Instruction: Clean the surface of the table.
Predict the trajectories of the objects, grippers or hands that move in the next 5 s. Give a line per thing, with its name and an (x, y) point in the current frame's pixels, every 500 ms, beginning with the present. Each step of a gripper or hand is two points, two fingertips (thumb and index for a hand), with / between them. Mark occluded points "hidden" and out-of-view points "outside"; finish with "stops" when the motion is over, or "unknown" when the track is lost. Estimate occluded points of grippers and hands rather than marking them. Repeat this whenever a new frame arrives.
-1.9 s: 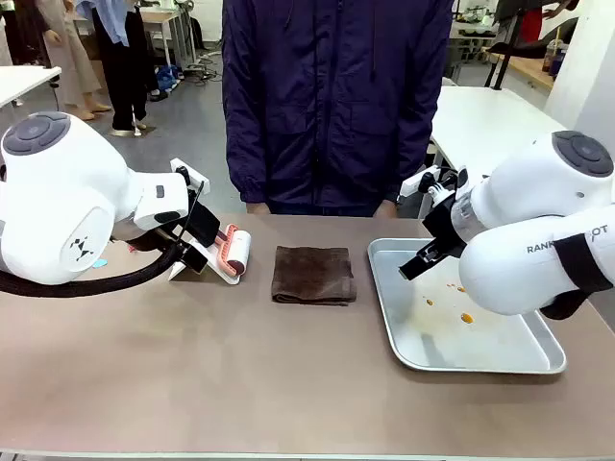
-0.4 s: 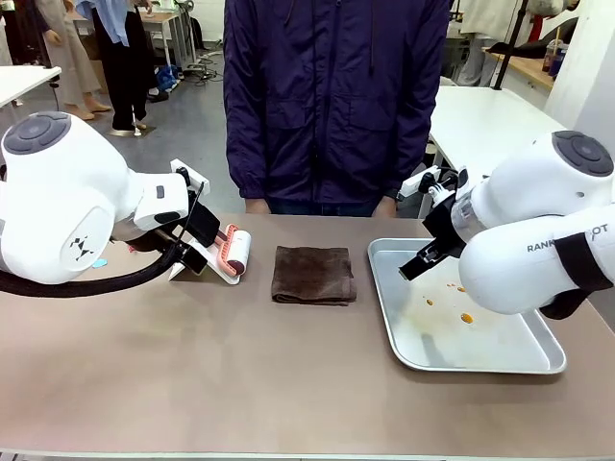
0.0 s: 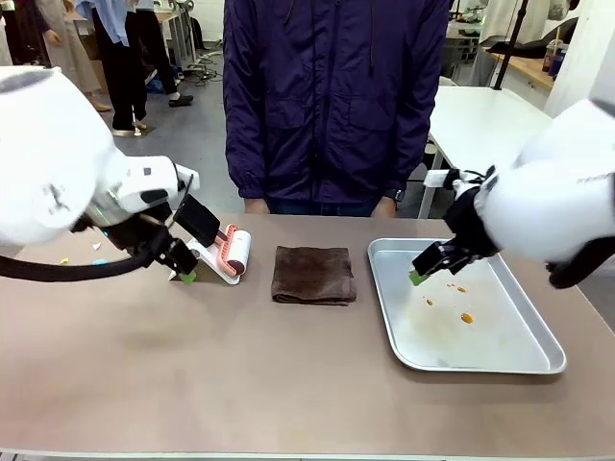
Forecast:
robot's left gripper: (189, 280)/(152, 263) (147, 212)/(117, 226) (22, 200)/(15, 233) (38, 181)/(38, 222) (34, 182)/(33, 224) (34, 183)/(34, 225) (34, 183)/(34, 225) (55, 170)/(51, 211) (145, 149)/(126, 187) (187, 175)/(153, 199) (190, 183)/(154, 205)
robot's right gripper: (450, 270)/(414, 279) (494, 251)/(467, 228) (599, 221)/(613, 173) (605, 261)/outside (604, 264)/outside (605, 264)/outside (605, 264)/outside (575, 251)/(588, 208) (458, 234)/(449, 198) (364, 253)/(338, 226) (359, 263)/(335, 236)

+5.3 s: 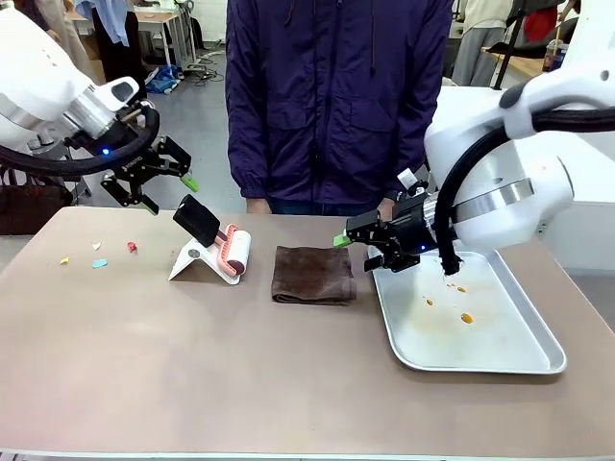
robot's left gripper: (193, 188)/(157, 209) (196, 204)/(158, 222) (203, 199)/(168, 217) (208, 201)/(176, 221) (211, 202)/(179, 222) (216, 203)/(184, 223) (213, 206)/(180, 225) (209, 205)/(176, 225) (200, 219)/(196, 222) (207, 217)/(197, 223) (207, 217)/(199, 222)
robot's right gripper: (363, 266)/(336, 241) (369, 270)/(335, 253) (369, 265)/(330, 251) (367, 263)/(327, 253) (364, 270)/(324, 263) (354, 270)/(314, 265) (355, 270)/(315, 265) (357, 271)/(317, 266) (338, 276)/(338, 276) stops

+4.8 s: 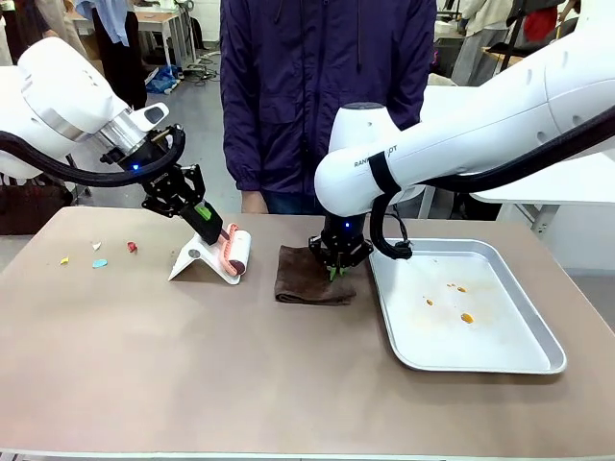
pink lint roller with black handle: (219, 236) (220, 232) (214, 219) (193, 203) (148, 200) (72, 210) (17, 220) (12, 223) (8, 226) stops
brown cloth: (314, 276) (312, 275) (308, 267) (309, 243) (339, 239) (424, 258) (503, 251) (531, 252) (559, 252) (576, 253) (576, 253)
hand on the left: (267, 217)/(259, 229) (268, 215)/(260, 227) (270, 213)/(262, 226) (272, 212)/(264, 225) (275, 213)/(267, 225) (275, 214)/(268, 227) (277, 216)/(269, 227) (282, 214)/(273, 224) (286, 213)/(277, 221) (296, 206)/(292, 216) (286, 164)/(284, 171)
robot's left gripper: (206, 217)/(198, 222) (207, 216)/(199, 221) (205, 198)/(198, 203) (180, 188)/(174, 195) (133, 180)/(131, 190) (35, 204)/(36, 214) outside outside outside stops
robot's right gripper: (338, 278)/(335, 277) (338, 278)/(335, 277) (328, 262)/(325, 261) (314, 220)/(312, 217) (342, 221)/(343, 219) (423, 243)/(425, 240) (558, 225)/(561, 223) (598, 237)/(602, 235) stops

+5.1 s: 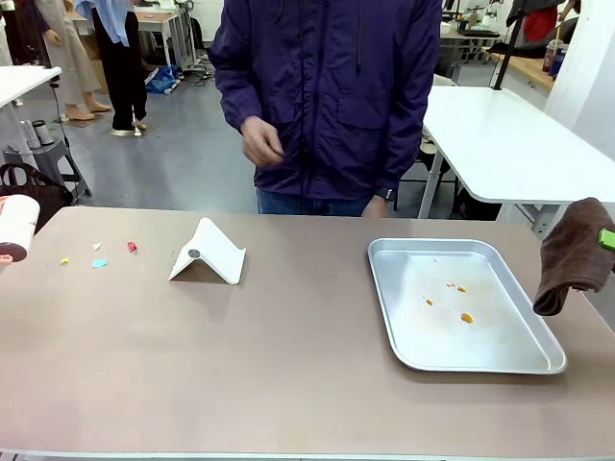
pink lint roller with black handle: (5, 228) (5, 228) (5, 228) (5, 232) (10, 234) (17, 243) (20, 249) (22, 256) (29, 258) (50, 254) (80, 246)
hand on the left: (283, 154)/(281, 160) (179, 180)/(139, 189) (181, 181)/(141, 190) (182, 181)/(142, 190) (182, 181)/(142, 190) (183, 181)/(143, 191) (186, 184)/(152, 193) (189, 186)/(161, 196) (215, 200)/(197, 210) (248, 221)/(240, 233) (243, 226)/(235, 237)
robot's left gripper: outside outside outside outside outside outside outside outside outside (17, 244)/(13, 253) (58, 237)/(54, 245)

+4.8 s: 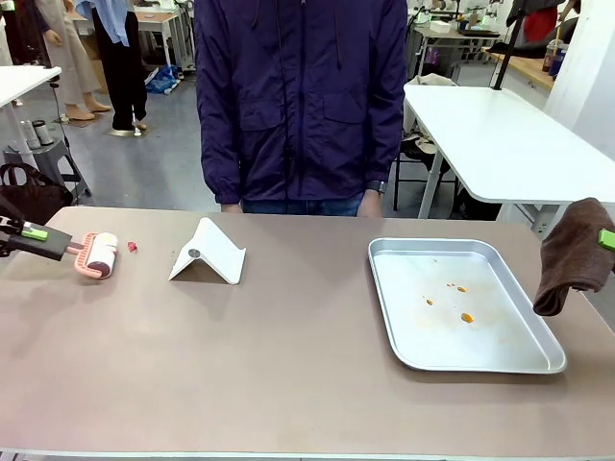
pink lint roller with black handle: (70, 250) (94, 241) (115, 235) (109, 229) (46, 164) hidden hidden hidden hidden hidden (30, 227)
blue paper scrap: hidden hidden (157, 235) (150, 229) (86, 156) hidden hidden hidden hidden hidden (63, 222)
hand on the left: (244, 226)/(236, 237) (241, 226)/(233, 237) (245, 221)/(237, 232) (256, 222)/(248, 233) (268, 221)/(260, 232) stops
hand on the right: (357, 217)/(363, 230) (354, 219)/(361, 232) (350, 218)/(357, 230) (358, 218)/(365, 230) (368, 220)/(374, 232) stops
robot's left gripper: (44, 240)/(40, 248) (72, 231)/(68, 239) (94, 226)/(90, 234) (88, 220)/(84, 228) (2, 162)/(5, 173) outside outside outside outside outside outside

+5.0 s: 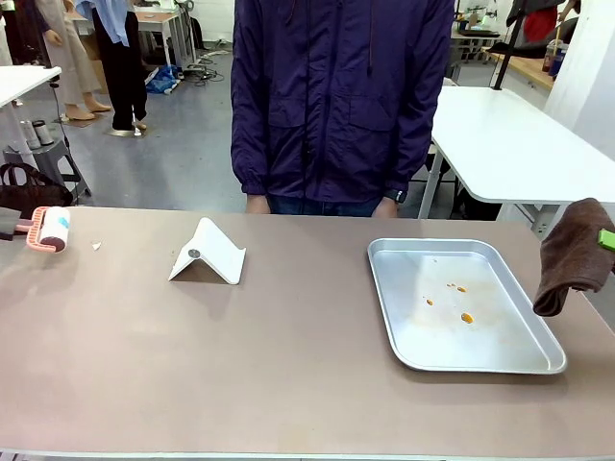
pink lint roller with black handle: (30, 227) (36, 228) (46, 226) (58, 215) (70, 204) (66, 208) (37, 236) (9, 264) stops
white paper scrap: (96, 246) (96, 246) (96, 246) hidden hidden hidden hidden (21, 279) stops
robot's left gripper: outside outside (17, 220)/(13, 227) (38, 215)/(35, 222) (51, 211)/(47, 218) (46, 179)/(43, 187) outside outside stops

